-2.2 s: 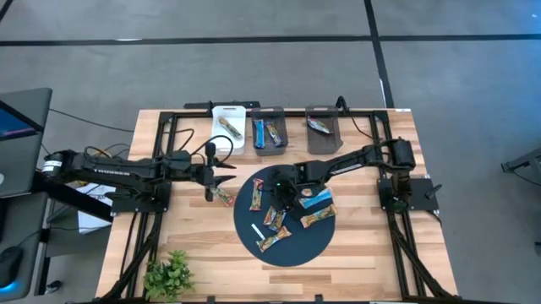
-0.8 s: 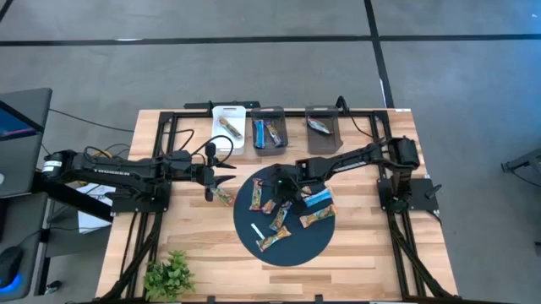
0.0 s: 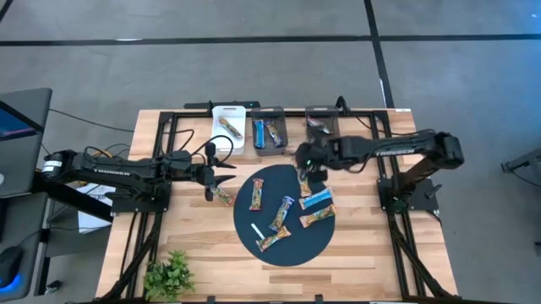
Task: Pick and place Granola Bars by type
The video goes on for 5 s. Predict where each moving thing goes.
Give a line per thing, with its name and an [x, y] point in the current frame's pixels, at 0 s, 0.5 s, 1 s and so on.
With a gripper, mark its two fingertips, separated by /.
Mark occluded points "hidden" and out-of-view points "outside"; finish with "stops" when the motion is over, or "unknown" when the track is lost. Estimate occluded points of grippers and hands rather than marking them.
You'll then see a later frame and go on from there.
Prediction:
red granola bar: [311, 158] [323, 131] [322, 131] [321, 134] stops
robot's left gripper: [237, 167]/[236, 175] [237, 167]/[236, 175] [237, 167]/[236, 175] [236, 169]/[235, 177] [236, 171]/[235, 178] [236, 174]/[235, 181] [242, 176]/[241, 183] [257, 192]/[254, 199] [262, 188]/[259, 194] [251, 165]/[248, 170] [219, 162]/[219, 168]
robot's right gripper: [306, 150]/[306, 150] [327, 118]/[327, 118] [322, 119]/[322, 119] [295, 156]/[295, 156] [300, 188]/[300, 188] [304, 189]/[304, 189] [294, 211]/[293, 209] [294, 187]/[292, 180] [304, 180]/[303, 174] [307, 172]/[307, 165] [308, 172]/[308, 166]

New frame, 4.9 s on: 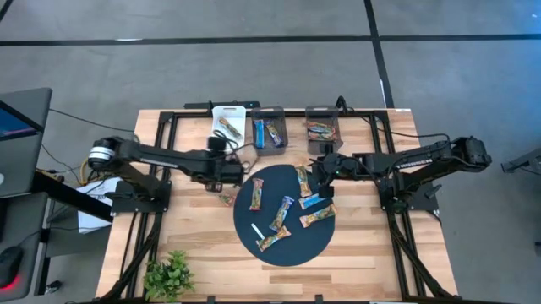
robot's left gripper: [221, 157]/[221, 163] [241, 191]/[239, 197] [262, 224]/[258, 229] [273, 229]/[270, 235] [275, 231]/[272, 237] [281, 234]/[280, 241] [279, 235]/[279, 243] [273, 231]/[274, 244] [267, 229]/[268, 240] [267, 232]/[268, 235] [268, 232]/[268, 234]
robot's right gripper: [308, 172]/[308, 166] [305, 171]/[305, 165] [306, 171]/[306, 165] [306, 172]/[306, 165] [308, 173]/[308, 167] [314, 178]/[313, 172] [317, 183]/[316, 177] stops

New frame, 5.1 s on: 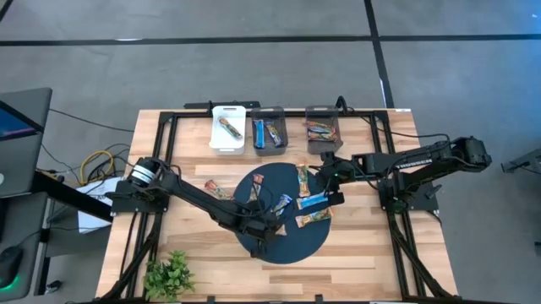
orange granola bar: [270, 231] [250, 193] [230, 146] [226, 131] [223, 136] stops
dark blue granola bar: [278, 211] [278, 211] [278, 211] [278, 211] [278, 211] [278, 211] [278, 210] [277, 208] [275, 203] [273, 198] [275, 198]
robot's left gripper: [269, 230]/[269, 233] [250, 169]/[251, 171] [222, 125]/[224, 127] [220, 115]/[224, 120] [229, 117]/[234, 127] [235, 127]/[238, 139] [213, 136]/[218, 147] [208, 142]/[213, 153] stops
robot's right gripper: [316, 184]/[315, 178] [316, 184]/[315, 178] [316, 184]/[315, 178] [314, 183]/[313, 177] [300, 203]/[296, 197] [281, 211]/[277, 205] [282, 216]/[273, 207] [281, 208]/[277, 204] [276, 200]/[273, 197] stops

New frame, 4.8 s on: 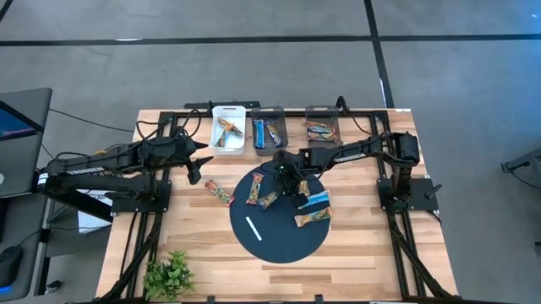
red granola bar: [254, 188] [254, 188] [254, 188] [256, 186] [262, 178] [282, 155] [306, 130] [314, 121] stops
robot's left gripper: [209, 145]/[213, 156] [209, 145]/[214, 155] [211, 145]/[215, 156] [215, 148]/[219, 159] [215, 149]/[219, 160] [215, 152]/[219, 163] [217, 155]/[220, 166] [219, 153]/[223, 164] [220, 153]/[223, 164] [249, 172]/[250, 183] [268, 188]/[267, 200]
robot's right gripper: [278, 197]/[276, 193] [273, 207]/[265, 197] [257, 199]/[251, 191] [257, 195]/[252, 189] [257, 186]/[256, 185] [277, 163]/[277, 162] [310, 126]/[310, 124] [315, 117]/[317, 115] [312, 119]/[317, 113] [309, 119]/[313, 111] [313, 149]/[315, 139]

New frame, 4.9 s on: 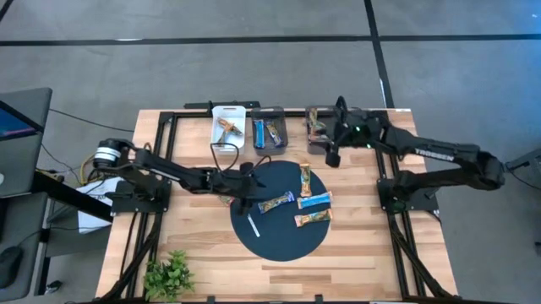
dark blue granola bar: [276, 202] [276, 202] [276, 201] [278, 199] [281, 193] [269, 151] [262, 122] [264, 124] [267, 133] [270, 142] [270, 142]
robot's left gripper: [266, 187]/[265, 198] [277, 194]/[276, 205] [277, 191]/[276, 205] [275, 196]/[274, 202] [280, 193]/[279, 195] [268, 142]/[269, 144] [258, 123]/[259, 124] [261, 119]/[265, 127] [278, 148]/[278, 160] [302, 171]/[298, 183] [310, 179]/[303, 189]
robot's right gripper: [312, 142]/[314, 133] [313, 165]/[313, 155] [313, 166]/[313, 157] [313, 166]/[313, 157] [314, 167]/[314, 159] [314, 168]/[314, 159] [314, 167]/[314, 159] [311, 169]/[311, 161] [310, 168]/[310, 161] [322, 150]/[325, 144] [325, 152]/[327, 146]

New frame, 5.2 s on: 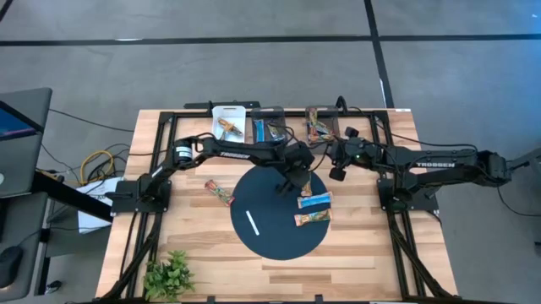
orange granola bar: [306, 180] [305, 180] [304, 178] [303, 174] [304, 171] [303, 168] [298, 172] [286, 187] stops
robot's left gripper: [308, 180]/[301, 190] [308, 184]/[300, 192] [306, 180]/[300, 187] [304, 179]/[302, 181] [302, 177]/[302, 177] [303, 176]/[303, 176] [298, 176]/[298, 176] [284, 171]/[284, 171] [285, 180]/[282, 184] [292, 181]/[285, 192] [287, 179]/[281, 189]

